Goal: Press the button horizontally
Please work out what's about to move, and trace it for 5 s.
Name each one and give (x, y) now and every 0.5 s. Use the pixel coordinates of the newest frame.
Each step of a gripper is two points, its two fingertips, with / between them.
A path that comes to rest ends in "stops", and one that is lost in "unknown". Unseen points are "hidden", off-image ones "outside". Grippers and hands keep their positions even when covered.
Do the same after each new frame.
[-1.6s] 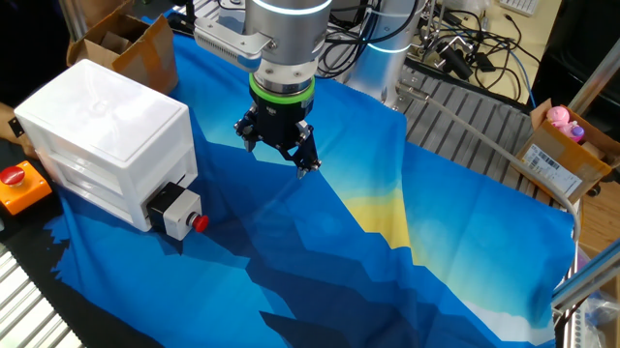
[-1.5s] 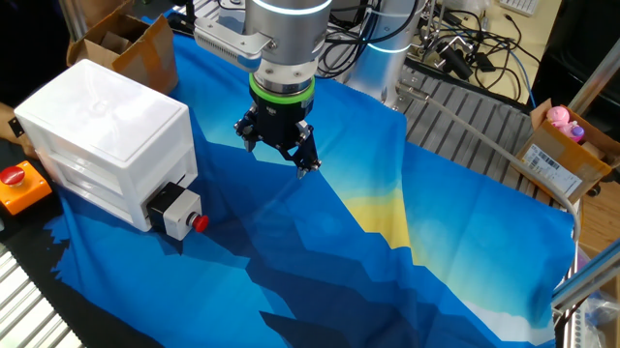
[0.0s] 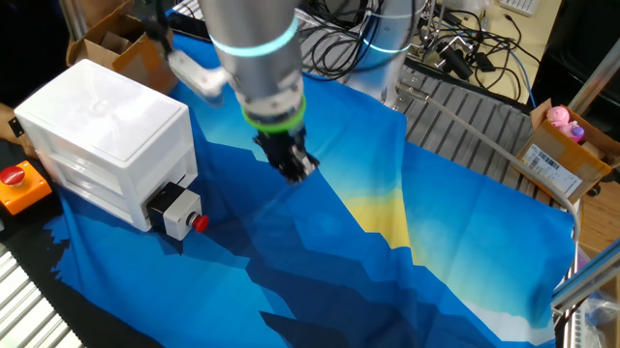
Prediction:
gripper: (294, 182)/(292, 180) (286, 205)/(286, 205) (275, 208)/(275, 208) (272, 209)/(272, 209) (274, 209)/(274, 209) (274, 207)/(274, 207) (268, 217)/(268, 217) (238, 243)/(238, 243) (224, 239)/(224, 239) (215, 233)/(215, 233) (211, 231)/(211, 231)

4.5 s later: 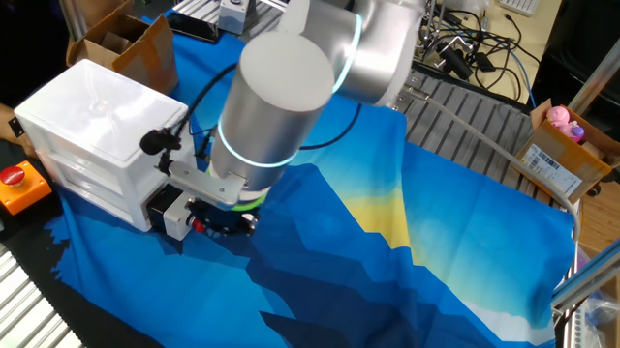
red push button on black and white box: (176, 212) (176, 212) (176, 212) (176, 212) (176, 212) (174, 212) (172, 211) (168, 209) (164, 208) (173, 214) (174, 215)
gripper: (215, 233)/(215, 233) (211, 231)/(211, 231) (211, 230)/(211, 230) (211, 235)/(211, 235) (209, 234)/(209, 234) (203, 232)/(203, 232) (201, 232)/(201, 232) (198, 229)/(198, 229) (195, 228)/(195, 228) (206, 236)/(206, 236) (237, 241)/(237, 241)

